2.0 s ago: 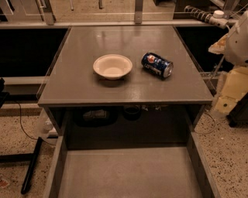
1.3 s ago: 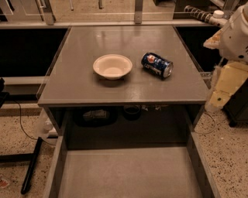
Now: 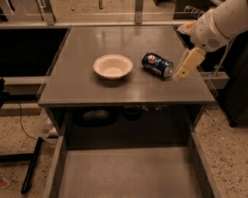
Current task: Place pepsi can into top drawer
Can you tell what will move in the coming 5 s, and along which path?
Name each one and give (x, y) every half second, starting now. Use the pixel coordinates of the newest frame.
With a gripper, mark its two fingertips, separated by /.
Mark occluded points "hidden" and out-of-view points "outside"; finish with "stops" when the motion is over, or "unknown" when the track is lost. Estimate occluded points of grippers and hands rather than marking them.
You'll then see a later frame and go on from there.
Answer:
blue Pepsi can: (157, 65) (157, 65) (157, 65) (157, 65) (157, 65) (156, 64) (157, 61) (157, 61) (157, 61) (158, 61) (162, 61)
robot gripper: (176, 79)/(178, 29) (174, 79)/(179, 32) (168, 79)/(179, 38) (162, 80)/(177, 45) (158, 80)/(174, 53) (157, 78)/(173, 52) (158, 73)/(165, 58) (158, 72)/(165, 60) (158, 72)/(165, 60) (160, 72)/(166, 60) (164, 73)/(170, 60)

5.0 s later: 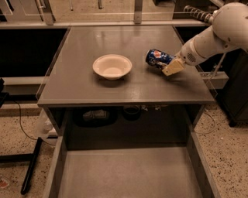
blue Pepsi can: (162, 61) (169, 62) (181, 72) (193, 88) (199, 110) (182, 130) (172, 134) (162, 139) (153, 144) (146, 148) (144, 147)
robot gripper: (164, 73)/(170, 60) (171, 76)/(178, 61) (183, 88)/(191, 69) (195, 105)/(204, 83) (201, 128)/(210, 104) (186, 146)/(193, 123) (176, 150)/(182, 128) (166, 154)/(172, 133) (156, 159)/(162, 138) (148, 162)/(155, 142) (146, 161)/(153, 142)

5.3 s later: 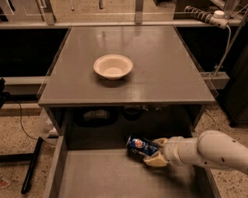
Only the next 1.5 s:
robot gripper: (145, 161)/(152, 142) (144, 166)/(156, 138) (144, 171)/(159, 134) (144, 175)/(162, 131)

